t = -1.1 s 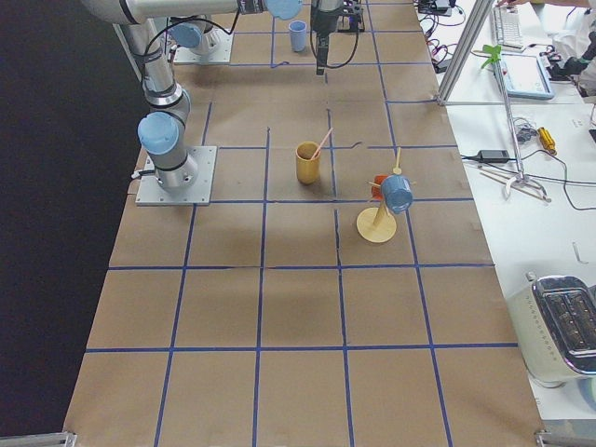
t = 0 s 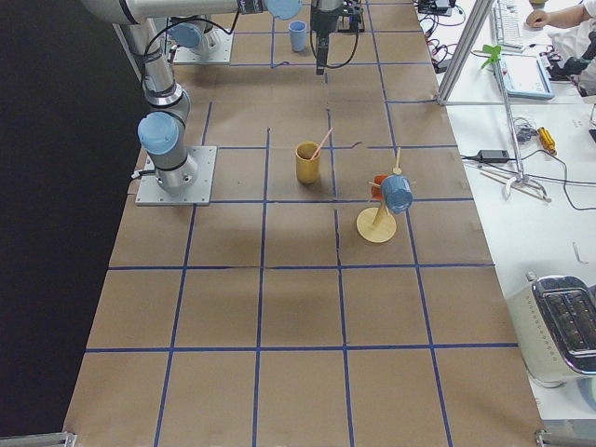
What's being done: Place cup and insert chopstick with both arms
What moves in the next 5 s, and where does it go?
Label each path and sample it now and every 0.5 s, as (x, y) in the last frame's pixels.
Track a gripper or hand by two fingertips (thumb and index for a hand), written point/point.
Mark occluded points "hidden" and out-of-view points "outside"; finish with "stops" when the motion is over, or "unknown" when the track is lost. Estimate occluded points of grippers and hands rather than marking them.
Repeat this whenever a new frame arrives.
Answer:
light blue cup: (297, 36) hidden hidden hidden hidden hidden (305, 44) (313, 68) (322, 91) (326, 90) (328, 90)
pink chopstick: (317, 151) (317, 151) (317, 151) (317, 151) (317, 151) (317, 151) (316, 144) (315, 126) (314, 107) (313, 89) (313, 87)
right gripper: (320, 75)/(320, 71) (327, 94)/(326, 90) (333, 114)/(332, 109) (337, 131)/(336, 126) (334, 136)/(333, 131) (331, 141)/(330, 136) (331, 135)/(330, 131) (333, 113)/(332, 110) (335, 92)/(334, 88) (335, 72)/(334, 68) (336, 70)/(335, 67)
left gripper: outside outside outside outside outside outside (306, 40)/(305, 35) (315, 63)/(314, 59) (325, 87)/(323, 82) (330, 87)/(328, 81) (332, 87)/(330, 81)

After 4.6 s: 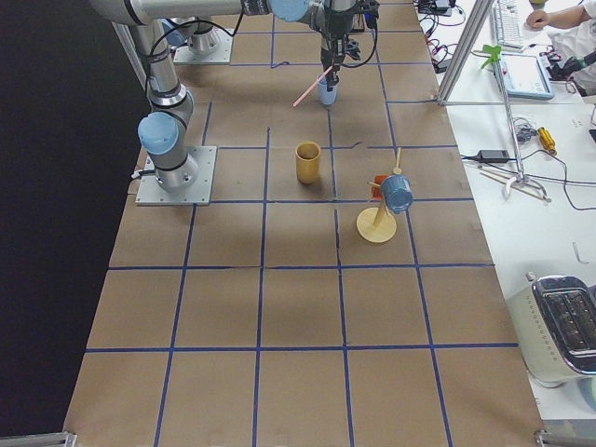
pink chopstick: (313, 87) (313, 87) (316, 86) (327, 81) (345, 61) (346, 63) (342, 71) (338, 79) stops
right gripper: (335, 70)/(334, 66) (336, 70)/(335, 67) (340, 71)/(339, 67) (351, 67)/(351, 63) (368, 46)/(368, 43) (369, 48)/(369, 44) (365, 55)/(365, 51) (361, 62)/(361, 59) (348, 67)/(348, 63) (331, 69)/(331, 66) (325, 73)/(325, 69)
left gripper: (331, 87)/(329, 81) (332, 87)/(330, 80) (332, 75)/(330, 69) (327, 37)/(327, 33) outside outside outside outside outside outside outside
human hand: (533, 23)/(527, 24) (533, 23)/(527, 24) (533, 23)/(527, 24) (534, 23)/(529, 24) (544, 20)/(541, 24) outside outside outside outside outside outside

